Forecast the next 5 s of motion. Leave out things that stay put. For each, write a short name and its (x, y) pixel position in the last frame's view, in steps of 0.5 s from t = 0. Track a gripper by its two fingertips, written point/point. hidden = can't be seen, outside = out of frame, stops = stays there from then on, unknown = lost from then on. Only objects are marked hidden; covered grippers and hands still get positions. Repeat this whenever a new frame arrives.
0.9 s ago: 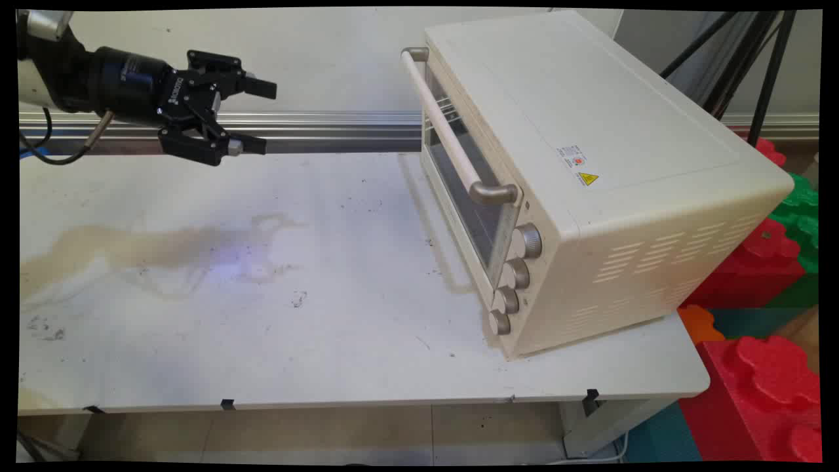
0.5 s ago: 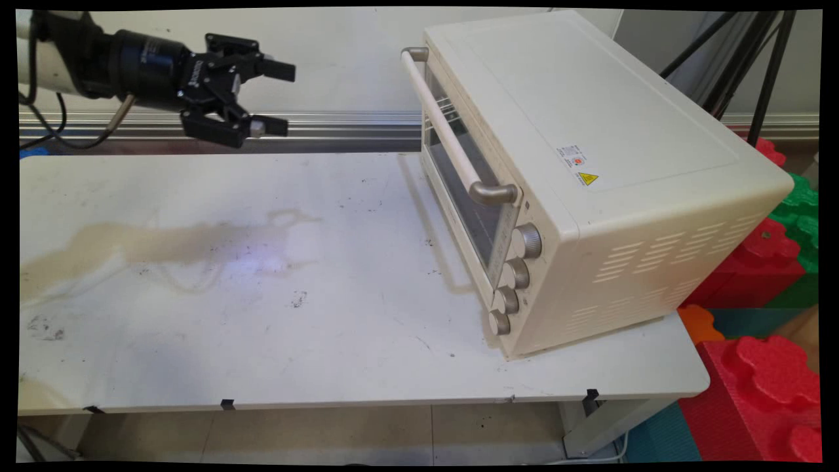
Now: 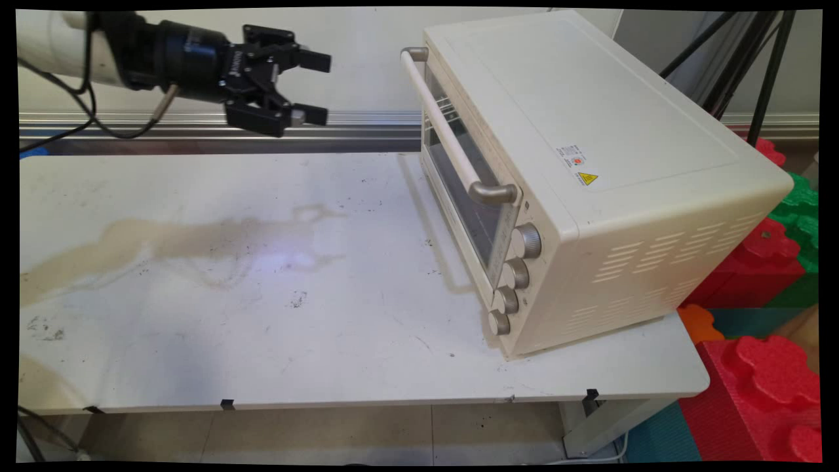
glass oven door with handle: (461, 167) (461, 167) (461, 167) (461, 167) (461, 167) (460, 167) (453, 169) (445, 172) (434, 178) (419, 188) (401, 202)
black two-finger gripper: (330, 63)/(326, 117) (377, 62)/(379, 113) (407, 70)/(413, 117) (433, 79)/(440, 118) (449, 90)/(450, 111) (454, 105)/(445, 112) (445, 116)/(436, 123) (435, 128)/(426, 135) (415, 142)/(406, 148) (389, 165)/(381, 169) (363, 186)/(355, 191)

